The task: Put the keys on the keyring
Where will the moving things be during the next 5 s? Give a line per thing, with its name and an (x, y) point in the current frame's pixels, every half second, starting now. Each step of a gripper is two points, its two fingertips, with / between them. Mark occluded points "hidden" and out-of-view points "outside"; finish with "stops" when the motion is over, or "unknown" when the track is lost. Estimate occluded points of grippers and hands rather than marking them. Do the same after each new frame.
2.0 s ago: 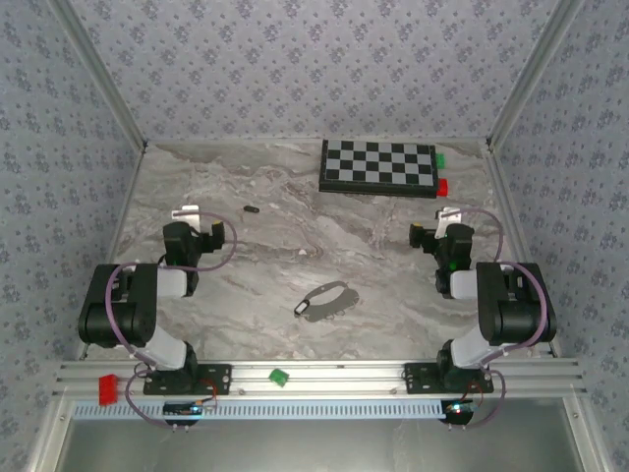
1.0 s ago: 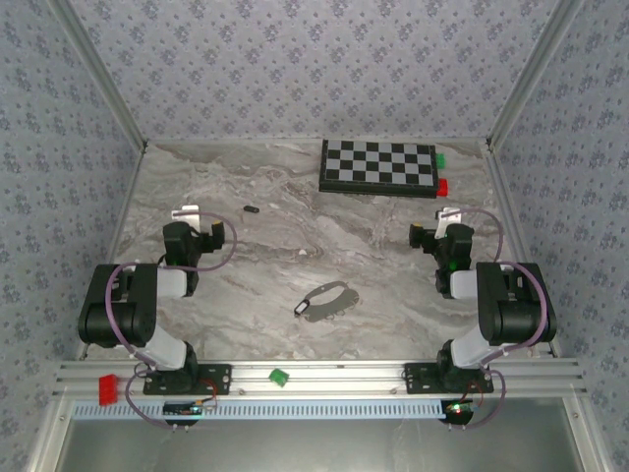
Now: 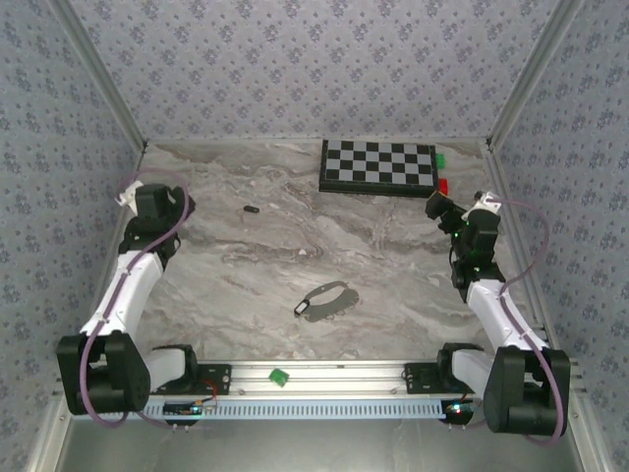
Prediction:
grey metal keyring plate: (329, 301) (329, 301) (328, 300) (328, 299) (333, 288) (342, 270) (344, 266) stops
key with black and white tag: (302, 308) (302, 308) (301, 307) (301, 307) (303, 299) (308, 286) (310, 281) stops
robot's left gripper: (149, 223)/(176, 197) (201, 243)/(232, 229) (229, 244)/(261, 238) (244, 241)/(277, 241) (250, 243)/(284, 246) (267, 254)/(298, 262) (298, 263)/(313, 269) (319, 268)/(329, 270) (325, 271)/(332, 272) (331, 269)/(331, 269) (328, 266)/(328, 266)
robot's right gripper: (439, 195)/(467, 211) (384, 218)/(413, 225) (344, 276)/(362, 269) (324, 297)/(328, 295) (328, 278)/(333, 277) (346, 256)/(352, 256) (359, 245)/(371, 243) (378, 238)/(391, 237) stops

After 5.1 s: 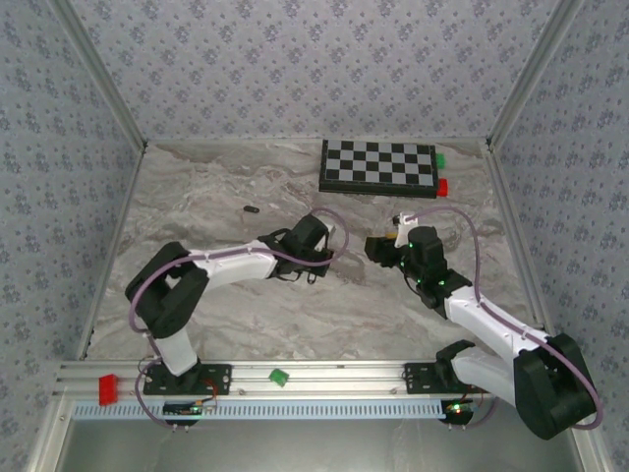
grey metal keyring plate: (340, 264) (323, 241) (325, 228) (328, 226) (333, 231) (336, 234) (336, 232) (336, 232) (334, 232) stops
robot's left gripper: (325, 260)/(325, 260) (320, 230)/(320, 230) (325, 210)/(325, 210) (327, 209)/(327, 209) (327, 208)/(327, 208) (329, 212)/(329, 212) (330, 211)/(330, 211) (330, 211)/(330, 211) (329, 210)/(329, 210) (329, 209)/(329, 209) (322, 206)/(329, 212)
robot's right gripper: (369, 238)/(386, 237) (364, 231)/(385, 226) (355, 218)/(366, 214) (350, 225)/(360, 220) (350, 226)/(360, 221) (345, 220)/(351, 216) (337, 209)/(339, 206) (334, 211)/(336, 209) (334, 216)/(335, 214) (334, 214)/(334, 214) (337, 219)/(337, 219)

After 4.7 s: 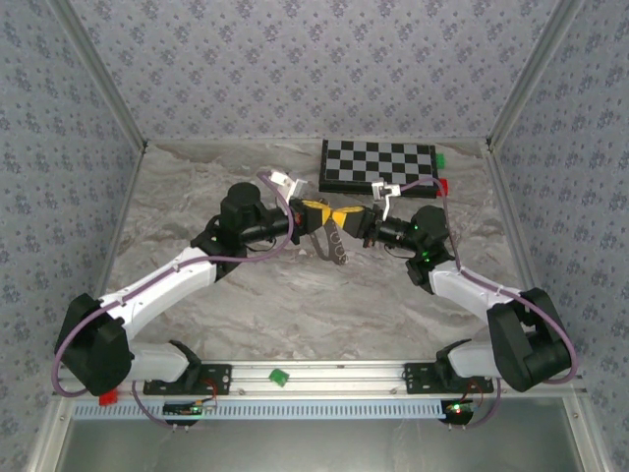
grey metal keyring plate: (328, 232) (332, 236) (335, 240) (333, 242) (332, 241) (338, 238) (341, 235) (341, 231) (340, 232) (339, 234) (336, 238)
robot's left gripper: (328, 209)/(329, 209) (318, 204)/(325, 210) (321, 210)/(327, 217) (327, 219)/(331, 225) (331, 224)/(331, 224) (335, 221)/(335, 221) (335, 213)/(335, 213) (334, 210)/(334, 210) (333, 211)/(333, 211) (331, 210)/(334, 211) (319, 207)/(325, 212)
robot's right gripper: (334, 214)/(334, 214) (340, 219)/(340, 219) (339, 219)/(339, 219) (337, 225)/(337, 225) (336, 226)/(336, 226) (344, 222)/(347, 218) (351, 208)/(353, 205) (343, 209)/(344, 206) (339, 211)/(340, 209) stops

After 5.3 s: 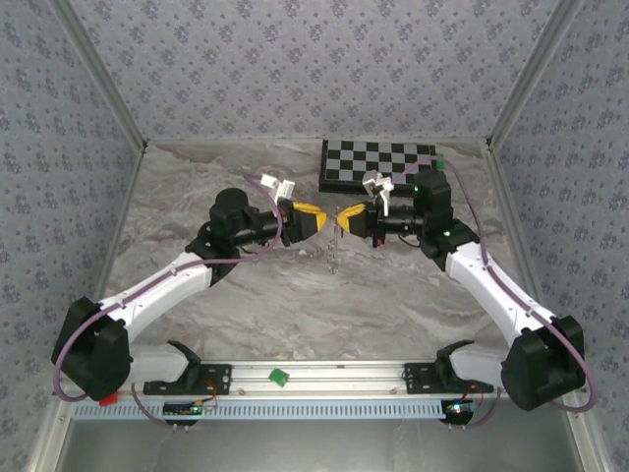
key with black and white tag: (342, 230) hidden hidden hidden hidden hidden hidden hidden hidden (330, 213) (329, 212)
robot's left gripper: (319, 210)/(325, 215) (325, 213)/(330, 219) (329, 219)/(331, 222) (332, 223)/(332, 223) (334, 220)/(334, 220) (331, 215)/(331, 215) stops

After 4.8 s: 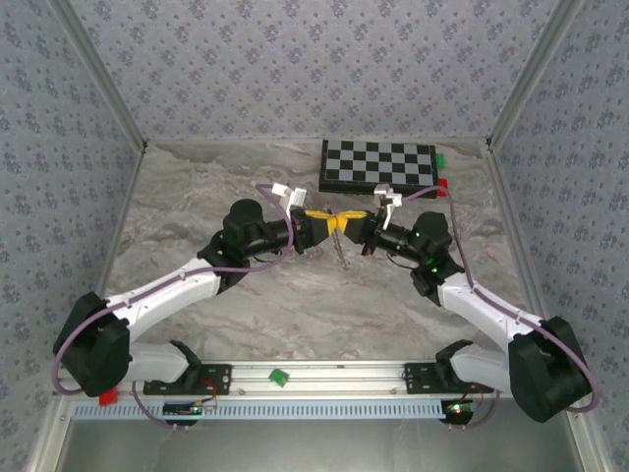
robot's right gripper: (338, 217)/(338, 217) (340, 216)/(340, 216) (340, 216)/(340, 216) (340, 215)/(340, 215) (340, 215)/(340, 215) (340, 215)/(340, 215) (340, 216)/(340, 215) (346, 217)/(352, 209) (346, 221)/(353, 215) (341, 222)/(345, 218) (338, 223)/(341, 221)

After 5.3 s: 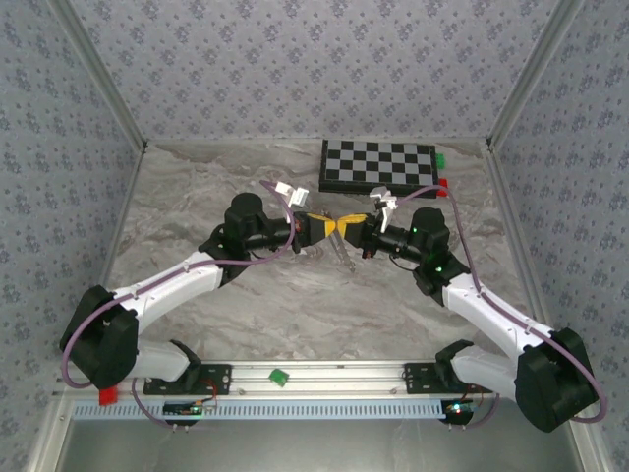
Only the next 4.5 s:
grey metal keyring plate: (338, 241) (340, 240) (337, 243) (334, 244) (331, 245) (309, 242) (276, 238) (248, 236) (238, 244) (232, 249)
robot's left gripper: (334, 223)/(334, 223) (334, 223)/(334, 224) (335, 224)/(336, 225) (335, 223)/(335, 223) (332, 225)/(332, 225) (316, 219)/(316, 219) (279, 217)/(279, 217) (234, 224)/(235, 224) (224, 234)/(224, 234) (222, 236)/(222, 236)
robot's right gripper: (338, 223)/(339, 222) (338, 223)/(338, 223) (337, 223)/(337, 223) (338, 222)/(338, 222) (346, 221)/(355, 212) (343, 223)/(358, 213) (315, 214)/(331, 205) (268, 202)/(273, 199) (256, 207)/(256, 207) (253, 202)/(253, 202)

